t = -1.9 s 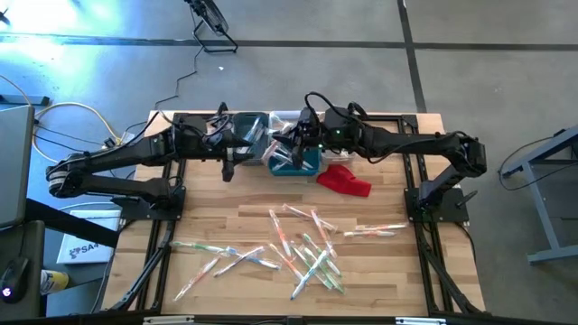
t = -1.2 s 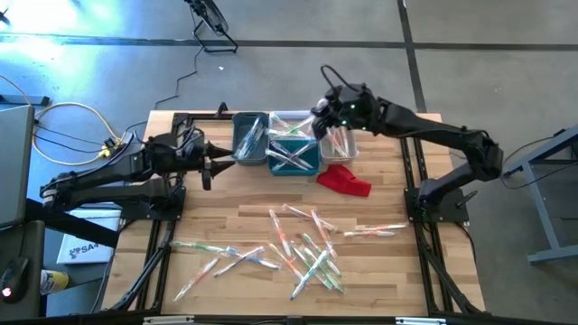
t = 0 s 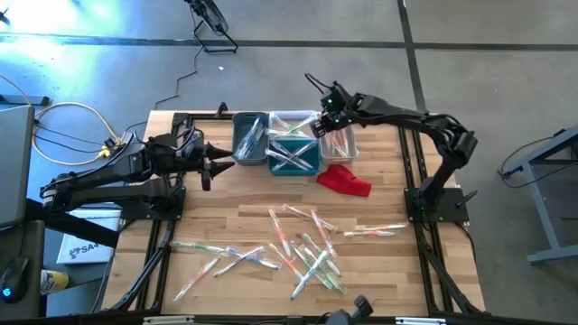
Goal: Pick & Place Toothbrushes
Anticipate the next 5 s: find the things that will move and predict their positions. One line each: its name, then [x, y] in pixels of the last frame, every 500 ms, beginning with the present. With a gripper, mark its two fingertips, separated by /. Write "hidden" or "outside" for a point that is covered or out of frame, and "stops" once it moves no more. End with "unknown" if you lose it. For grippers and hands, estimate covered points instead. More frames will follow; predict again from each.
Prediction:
robot's right gripper: [322, 125]/[323, 125] [327, 125]/[332, 123] [323, 125]/[332, 122] [304, 131]/[307, 129] [284, 154]/[284, 152] [286, 172]/[286, 171] [308, 190]/[308, 190] [317, 192]/[317, 192] [318, 193]/[318, 193] [318, 200]/[322, 198] [315, 210]/[322, 205]

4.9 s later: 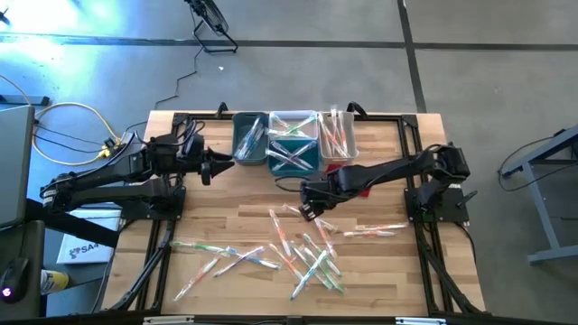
wrapped orange toothbrush: [323, 233] [323, 233] [323, 233] [329, 232] [331, 230] [325, 218] [328, 196] [328, 165] [325, 157] [322, 151] [325, 137]
robot's right gripper: [315, 208]/[322, 203] [314, 218]/[321, 213] [312, 219]/[319, 215] [314, 218]/[317, 216] [316, 216]/[317, 215] [310, 199]/[311, 198] [313, 174]/[314, 174] [323, 143]/[324, 142] [317, 136]/[318, 136] [316, 134]/[317, 133] [316, 119]/[317, 119]

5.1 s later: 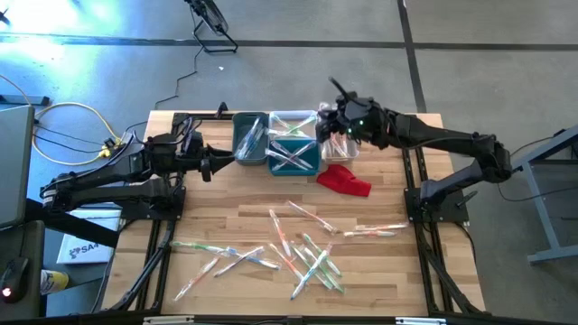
wrapped orange toothbrush: [326, 134] [329, 120] [333, 119] [335, 118] [335, 120] [334, 125] [333, 134] stops
robot's right gripper: [320, 112]/[321, 112] [329, 98]/[330, 98] [327, 101]/[328, 101] [329, 100]/[330, 100] [329, 104]/[330, 104] [332, 111]/[333, 111] [329, 119]/[330, 119] [327, 122]/[329, 121] [323, 124]/[329, 121] [321, 118]/[327, 115] [302, 145]/[304, 142]

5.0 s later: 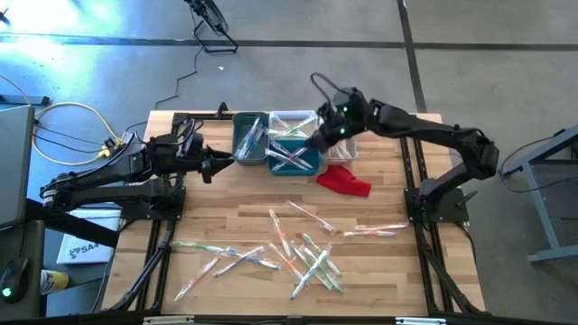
robot's left gripper: [232, 155]/[234, 160] [232, 154]/[234, 159] [231, 156]/[234, 161] [232, 160]/[235, 165] [252, 169]/[254, 175] [252, 177]/[254, 184] [250, 184]/[252, 191] [248, 198]/[249, 205] stops
robot's right gripper: [302, 145]/[304, 142] [300, 154]/[302, 151] [299, 157]/[300, 153] [297, 159]/[299, 154] [296, 162]/[298, 158] [299, 164]/[301, 160] [298, 168]/[300, 163] [295, 183]/[297, 179] [303, 192]/[306, 188] [305, 186]/[310, 182] [306, 200]/[310, 196]

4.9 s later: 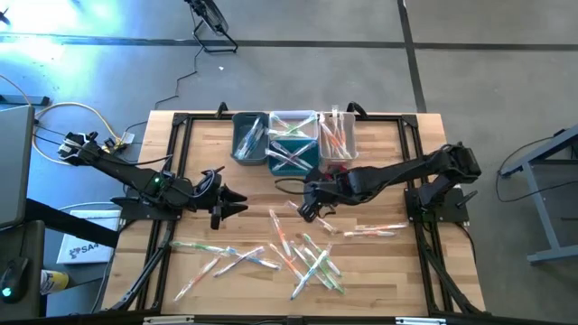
wrapped red toothbrush: [312, 218] [312, 218] [312, 218] [312, 218] [313, 218] [313, 217] [304, 205] [300, 174] [315, 138] [330, 115] [336, 120]
robot's left gripper: [248, 199]/[248, 207] [247, 199]/[248, 207] [247, 199]/[248, 207] [247, 199]/[248, 207] [247, 199]/[248, 207] [247, 199]/[248, 207] [247, 199]/[248, 207] [247, 199]/[248, 207] [246, 194]/[248, 202] [245, 187]/[248, 195] [245, 187]/[248, 195]
robot's right gripper: [306, 196]/[310, 192] [307, 212]/[311, 208] [309, 218]/[313, 214] [309, 218]/[313, 214] [310, 215]/[311, 214] [310, 214]/[311, 214] [302, 207]/[302, 207] [300, 172]/[300, 172] [313, 137]/[313, 137] [332, 116]/[332, 116] [334, 120]/[334, 120]

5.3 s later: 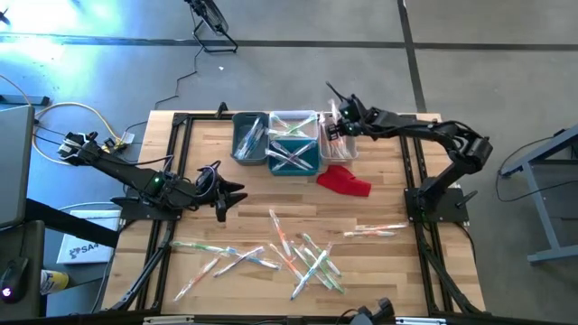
robot's right gripper: [338, 126]/[338, 126] [336, 133]/[337, 133] [332, 132]/[337, 130] [337, 138]/[341, 136] [349, 177]/[350, 176] [352, 197]/[352, 196] [366, 215]/[367, 214] [388, 223]/[389, 222] [394, 229]/[397, 223] [376, 237]/[377, 231] [356, 242]/[357, 233]

